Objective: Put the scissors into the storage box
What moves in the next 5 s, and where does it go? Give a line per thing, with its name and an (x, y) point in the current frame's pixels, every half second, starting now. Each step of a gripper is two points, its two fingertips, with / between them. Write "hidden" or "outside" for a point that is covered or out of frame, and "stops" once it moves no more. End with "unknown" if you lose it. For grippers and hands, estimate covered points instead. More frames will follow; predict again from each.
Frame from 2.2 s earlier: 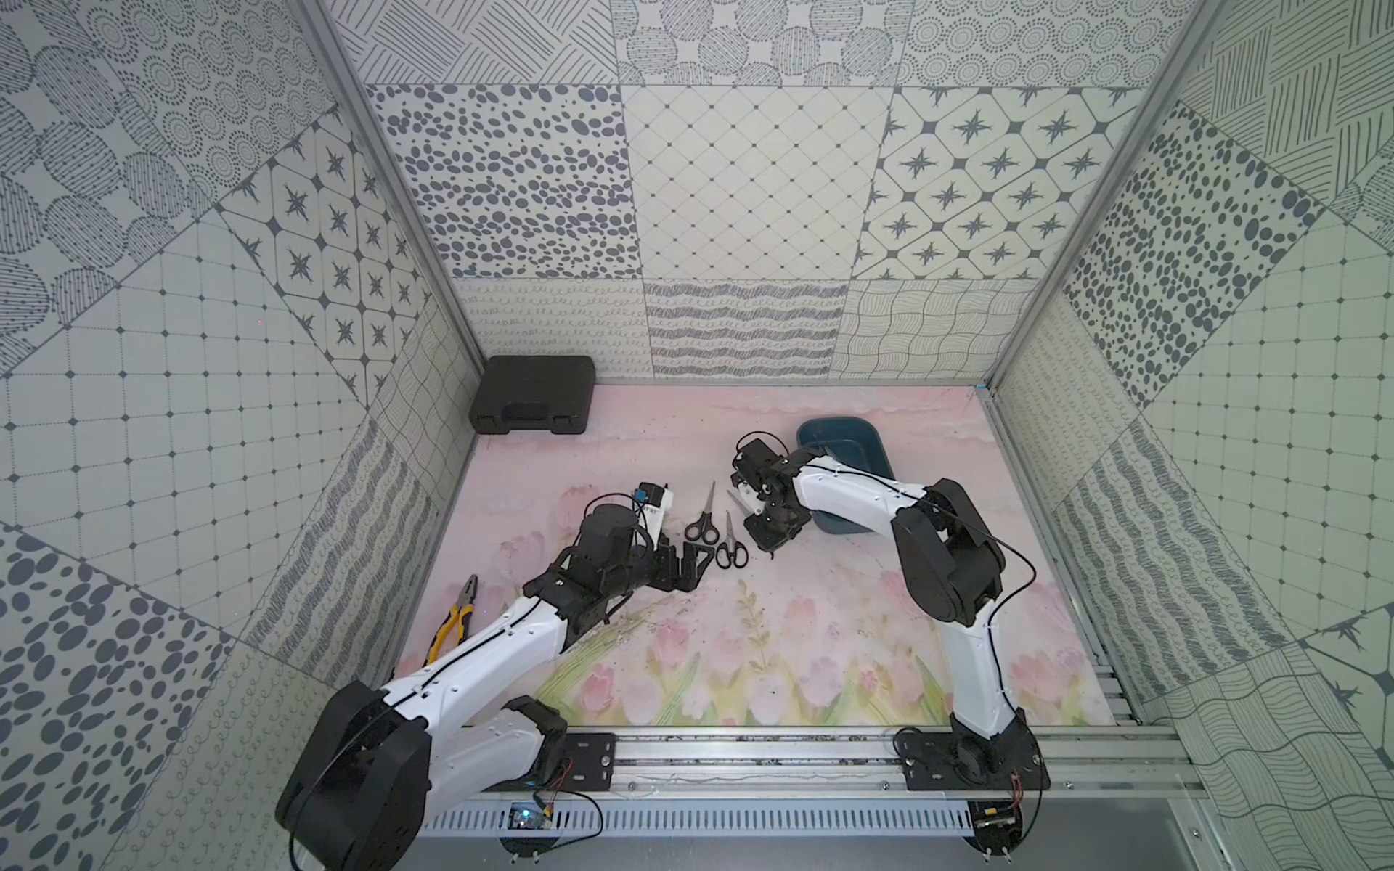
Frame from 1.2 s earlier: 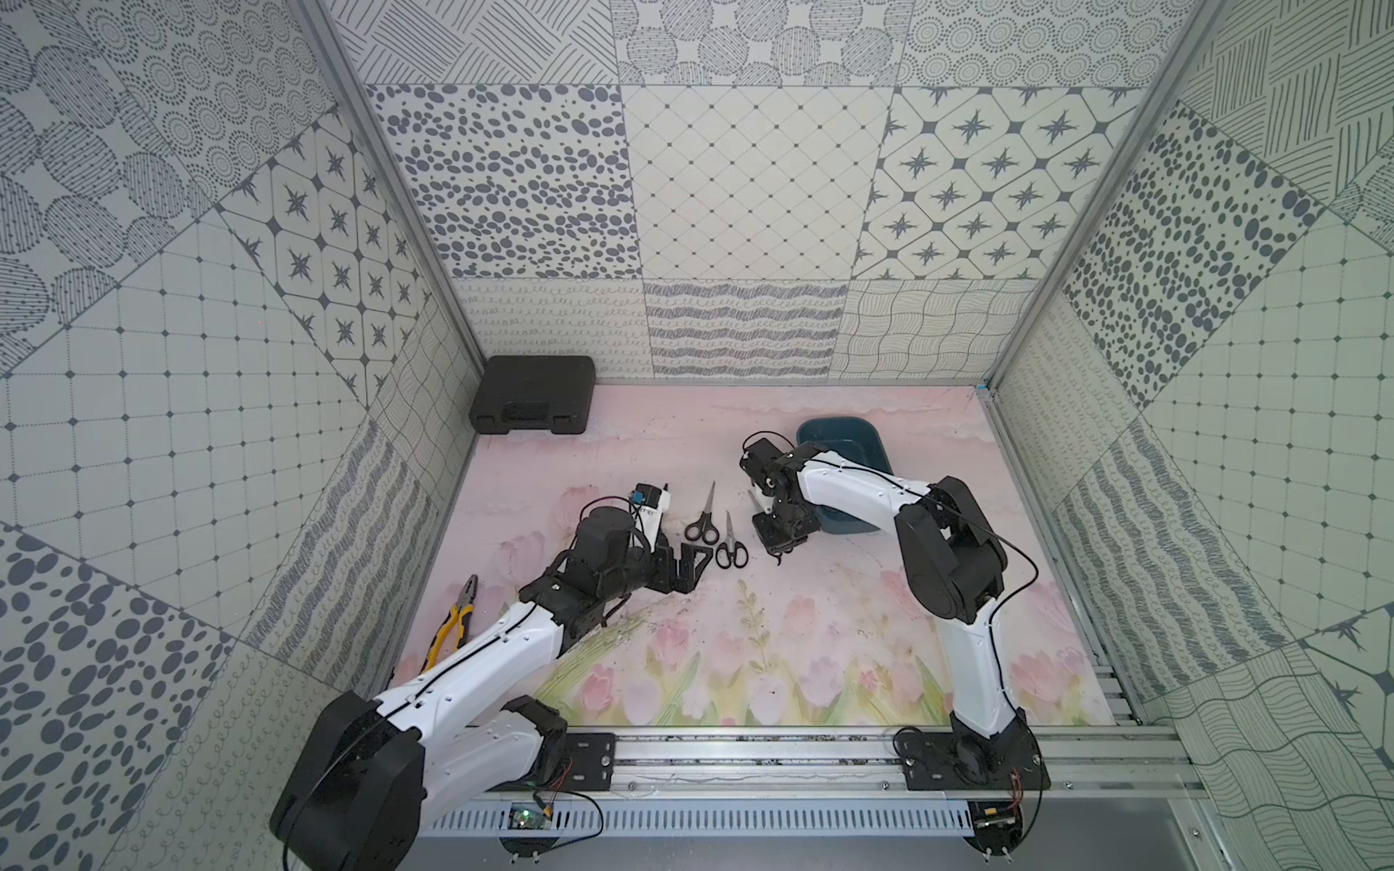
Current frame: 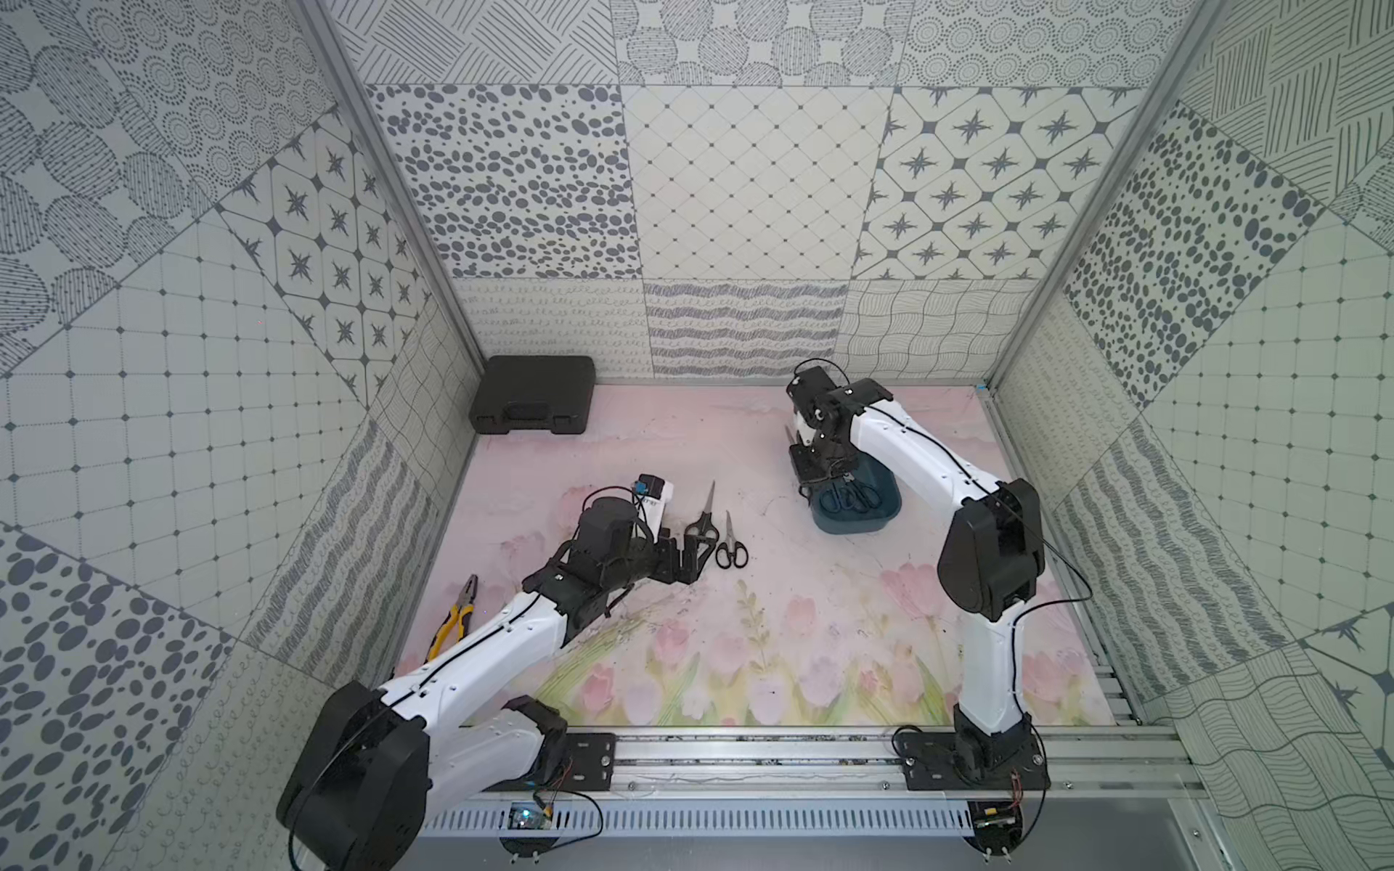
slim black-handled scissors: (815, 477) (802, 493) (775, 514) (775, 512) (775, 514) (781, 519) (784, 526) (784, 531) (779, 504) (768, 476) (756, 466)
right gripper: (806, 483)/(821, 481) (797, 494)/(818, 490) (756, 520)/(784, 514) (764, 515)/(788, 513) (764, 518)/(786, 516) (772, 533)/(793, 528) (778, 546)/(798, 539) (780, 551)/(799, 544) (776, 525)/(794, 518) (799, 493)/(819, 487) (806, 489)/(828, 483)

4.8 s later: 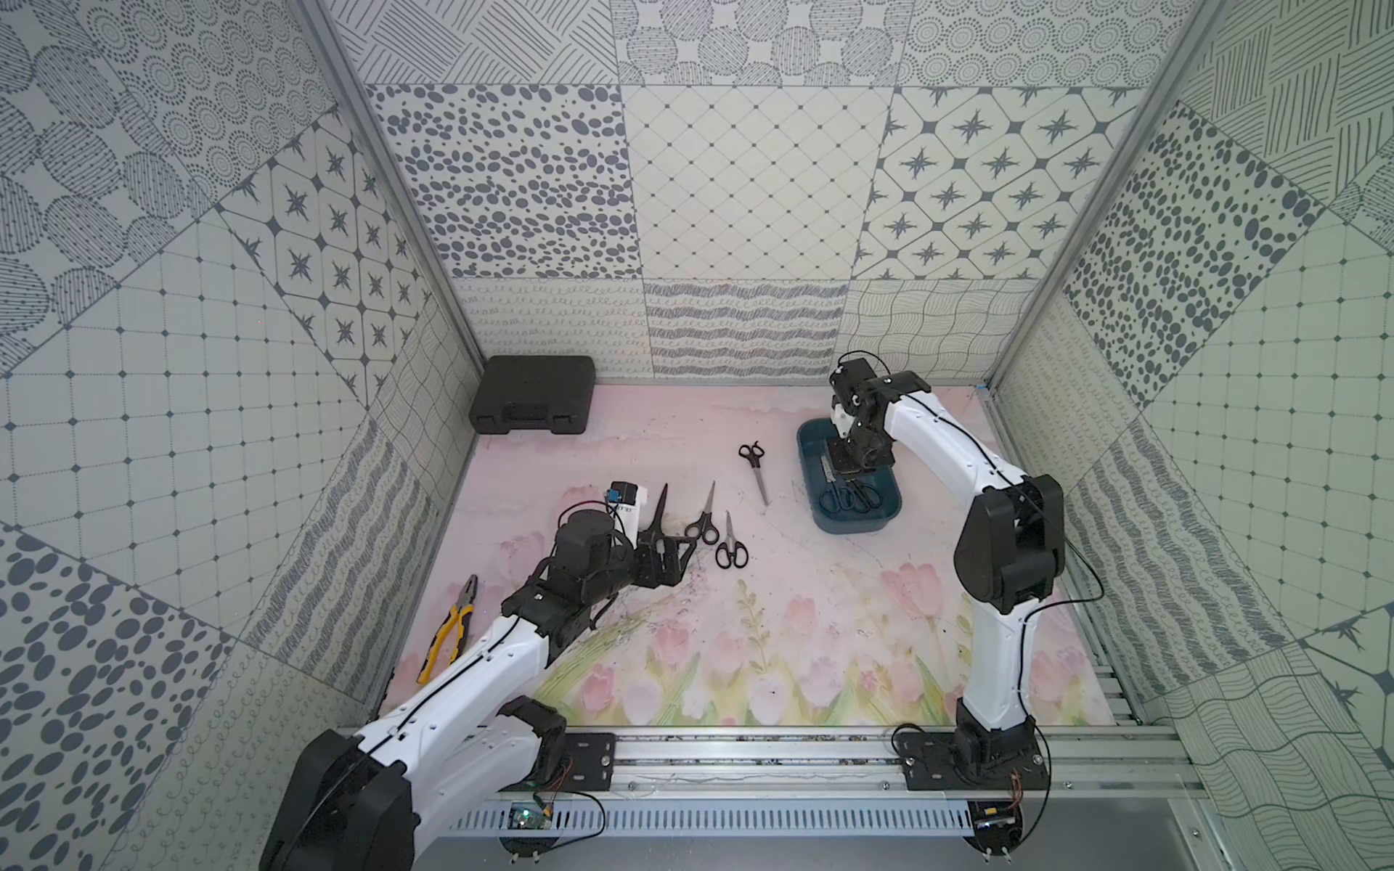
small black-handled scissors: (732, 547) (732, 547) (732, 546) (732, 545) (782, 537) (793, 546) (793, 549) (787, 535) (779, 519) (773, 505) hidden
left gripper: (695, 542)/(677, 584) (682, 527)/(669, 562) (655, 533)/(654, 566) (637, 542)/(644, 573) (636, 543)/(644, 575) (641, 535)/(650, 568) (642, 533)/(651, 566) (643, 530)/(652, 563) (644, 526)/(653, 560) (644, 520)/(652, 555) (639, 507)/(644, 542)
right gripper: (839, 475)/(860, 470) (758, 510)/(780, 503) (728, 541)/(749, 536) (722, 551)/(744, 547) (771, 546)/(792, 542) (782, 550)/(802, 545) (789, 544)/(809, 540) (787, 533)/(806, 529) (783, 523)/(801, 518) (777, 512)/(795, 507) (761, 502)/(782, 496)

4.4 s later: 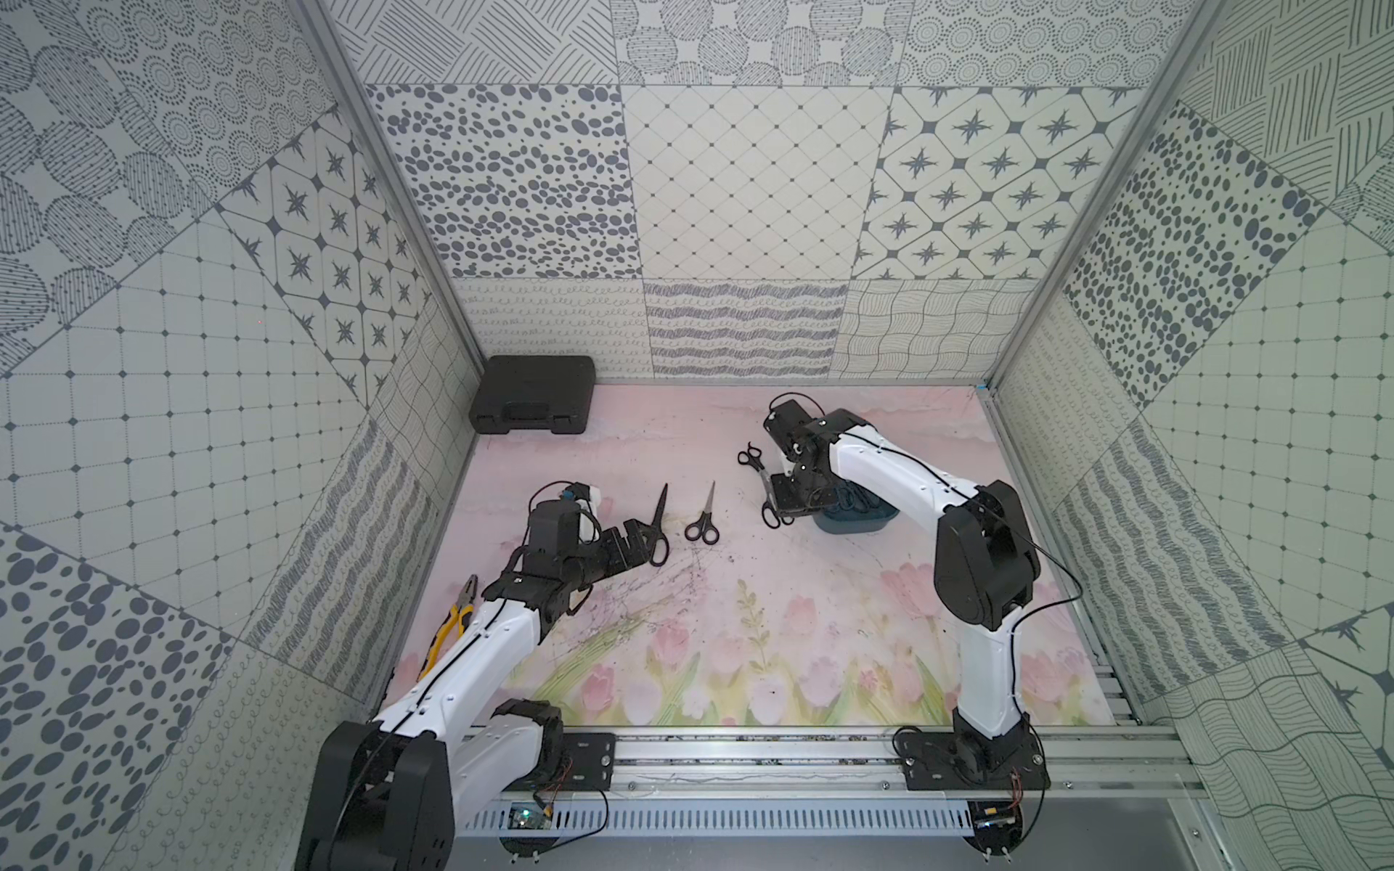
small black-handled scissors: (773, 505) hidden hidden hidden (841, 473) (841, 473) hidden (841, 473) (841, 473) (841, 473) (845, 486)
medium black-handled scissors: (704, 520) (704, 520) (704, 520) (704, 520) (704, 520) (712, 520) (735, 522) (745, 523) (745, 523) (746, 518) (767, 475)
left gripper: (645, 523)/(654, 557) (640, 510)/(645, 545) (636, 497)/(637, 532) (618, 505)/(624, 537) (602, 520)/(615, 548) (603, 523)/(617, 550) (603, 523)/(619, 549) (614, 520)/(628, 547) (645, 520)/(649, 552) (672, 523)/(664, 558) (704, 521)/(683, 558)
right gripper: (780, 514)/(797, 510) (764, 504)/(785, 499) (749, 494)/(772, 488) (720, 512)/(743, 505) (698, 534)/(719, 528) (709, 536)/(727, 529) (732, 532)/(749, 527) (737, 532)/(755, 526) (734, 533)/(754, 527) (735, 529)/(754, 523) (755, 492)/(772, 487)

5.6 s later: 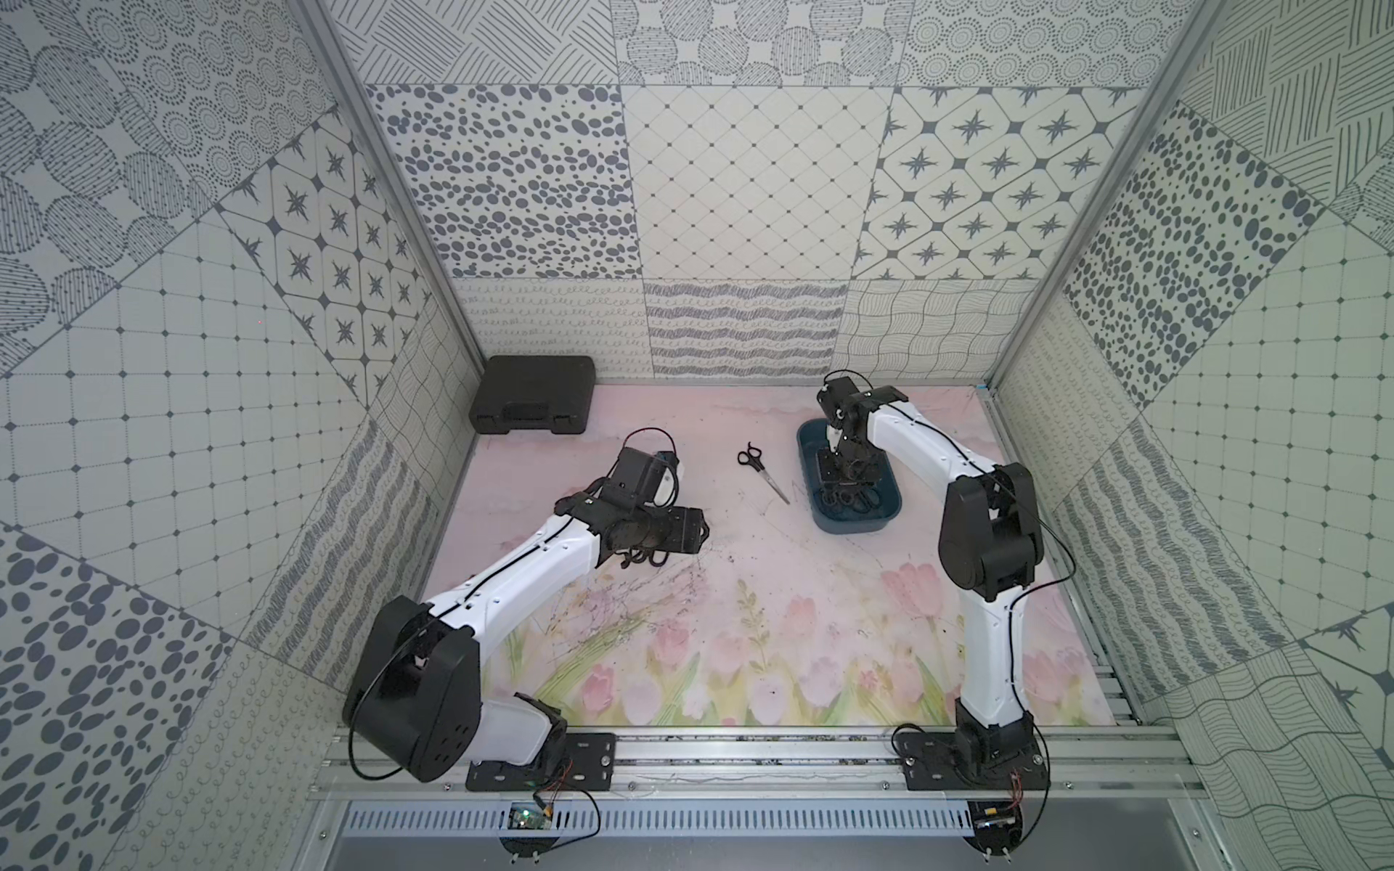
large all-black scissors: (654, 533) (654, 533) (664, 529) (673, 532) (673, 533) (679, 525) (729, 479) (854, 427) (845, 470) (850, 483) (851, 483)
left gripper: (708, 523)/(697, 551) (649, 560)/(662, 560) (642, 555)/(664, 553) (650, 547)/(672, 544) (656, 546)/(675, 544) (666, 538)/(683, 538) (724, 503)/(738, 504) (845, 459)/(858, 457) (841, 483)/(858, 479) (841, 492)/(865, 481) (775, 451)/(777, 467)
right gripper: (832, 486)/(852, 483) (843, 475)/(867, 473) (850, 494)/(873, 492) (845, 495)/(871, 493) (844, 497)/(870, 495) (844, 493)/(869, 494) (867, 469)/(880, 486) (908, 459)/(902, 490) (906, 464)/(902, 494) (906, 462)/(900, 492) (856, 410)/(857, 439)

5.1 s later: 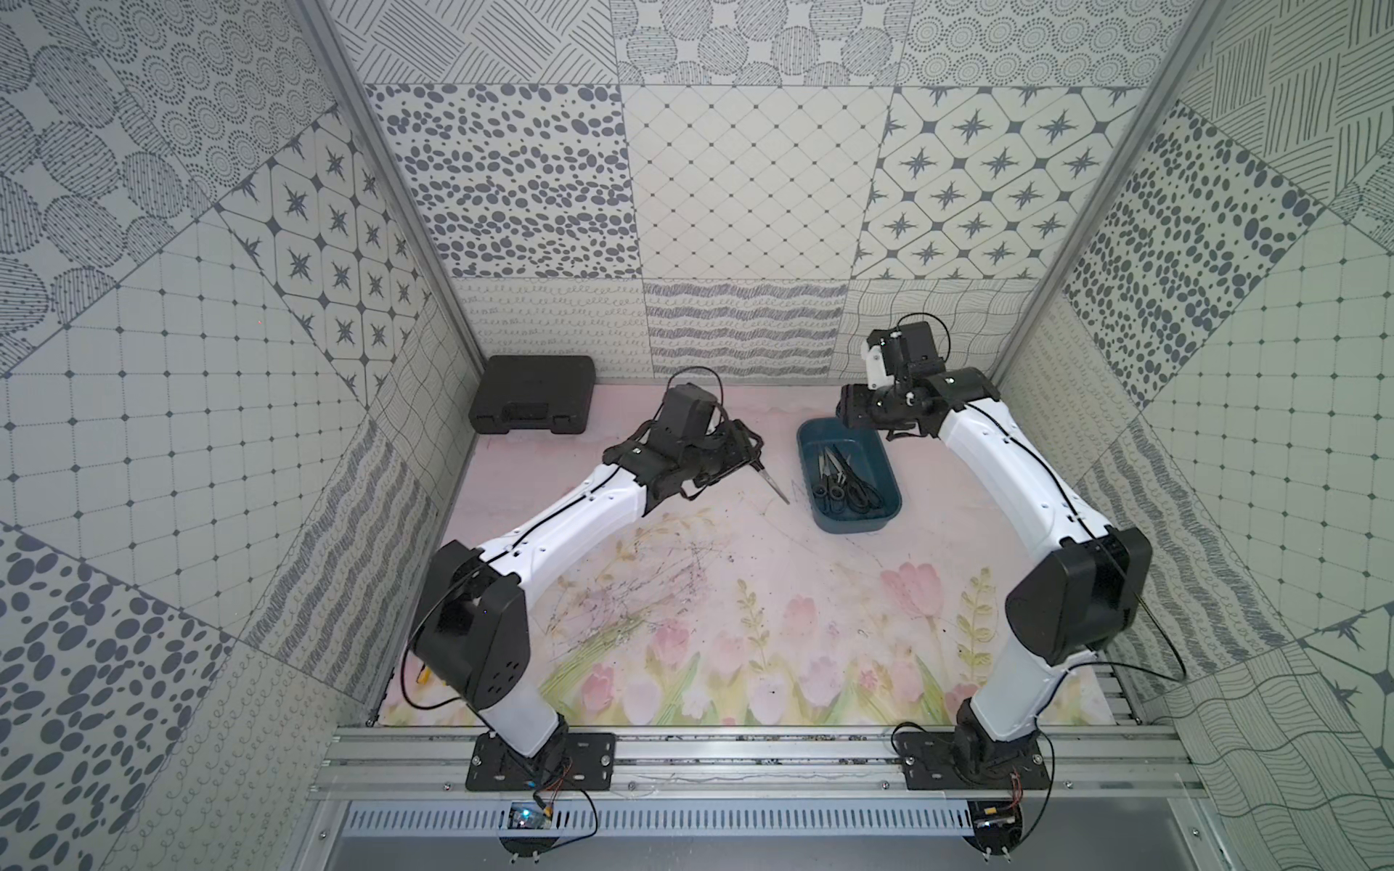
slim black-handled scissors: (760, 468) (760, 468) (760, 468) (759, 470) (761, 478) (777, 507) (779, 518) (775, 520) stops
left gripper: (758, 440)/(754, 464) (661, 505)/(653, 529) (634, 542)/(627, 566) (638, 540)/(631, 563) stops
right gripper: (843, 396)/(845, 425) (759, 427)/(772, 441) (739, 461)/(759, 458) (739, 463)/(758, 459) (743, 469)/(761, 465) (758, 494)/(775, 490) (759, 502)/(777, 498) (753, 501)/(773, 496) (751, 505)/(770, 499) (752, 507)/(771, 501) (755, 493)/(775, 487)

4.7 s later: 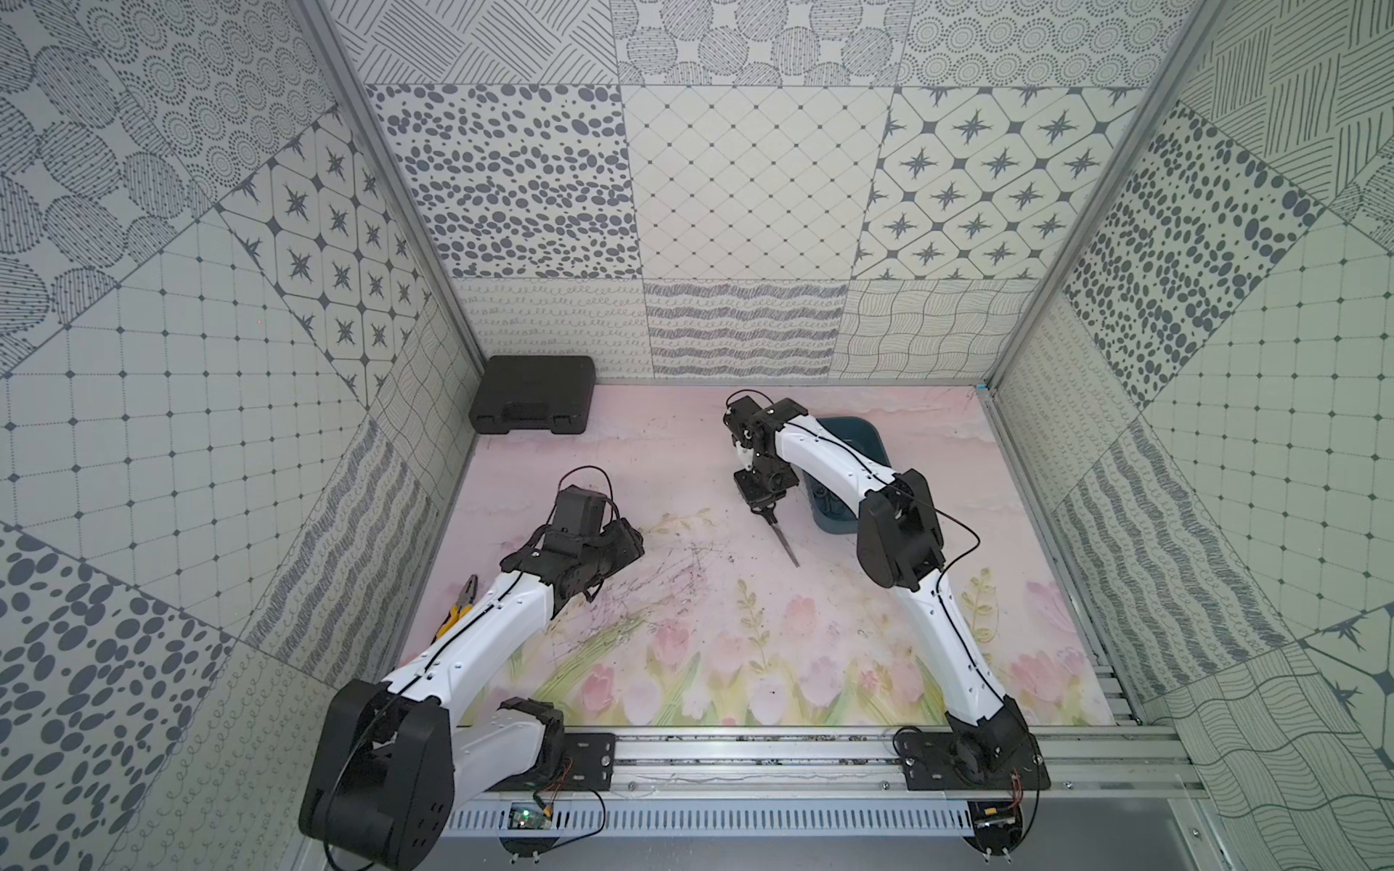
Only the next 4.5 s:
slim black-handled scissors: (773, 525) (760, 516) (752, 510) (748, 509) (746, 509) (767, 508) (832, 490) (853, 482) stops
left gripper: (640, 536)/(634, 557) (644, 530)/(638, 552) (649, 525)/(642, 547) (653, 523)/(646, 544) (656, 523)/(647, 544) (656, 522)/(647, 544) (657, 519)/(649, 541) (633, 529)/(610, 540) (603, 541)/(557, 540) (619, 523)/(554, 526)
right gripper: (752, 507)/(771, 501) (757, 485)/(776, 480) (755, 476)/(774, 471) (744, 486)/(762, 483) (747, 488)/(762, 486) (771, 486)/(786, 482) (844, 465)/(861, 464) (878, 468)/(891, 483) (887, 489)/(894, 522) (895, 509)/(906, 537)

